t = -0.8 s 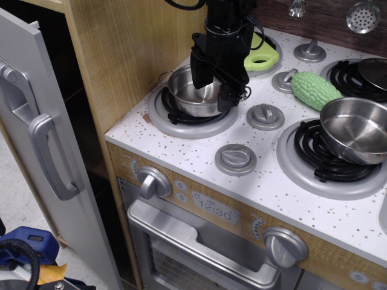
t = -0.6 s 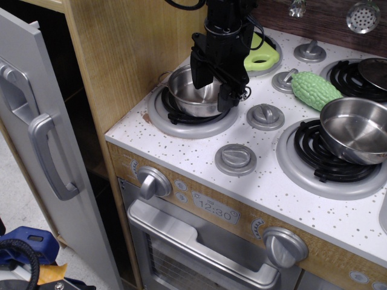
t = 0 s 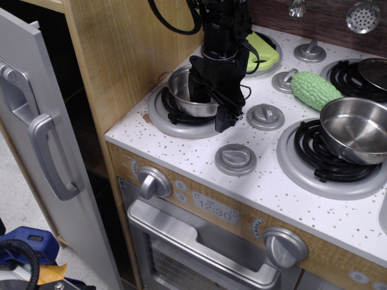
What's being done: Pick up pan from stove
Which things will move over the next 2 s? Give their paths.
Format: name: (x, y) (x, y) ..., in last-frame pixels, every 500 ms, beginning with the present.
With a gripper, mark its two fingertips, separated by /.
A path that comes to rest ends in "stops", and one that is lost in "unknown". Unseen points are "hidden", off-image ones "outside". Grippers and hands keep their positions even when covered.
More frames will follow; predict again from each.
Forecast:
small steel pan with two handles: (203, 90) (201, 92) (188, 94) (194, 67) (198, 51)
black robot gripper: (199, 106)/(222, 130) (199, 109)/(212, 125) (201, 114)/(206, 120) (207, 88)/(211, 95) (210, 72)/(213, 80)

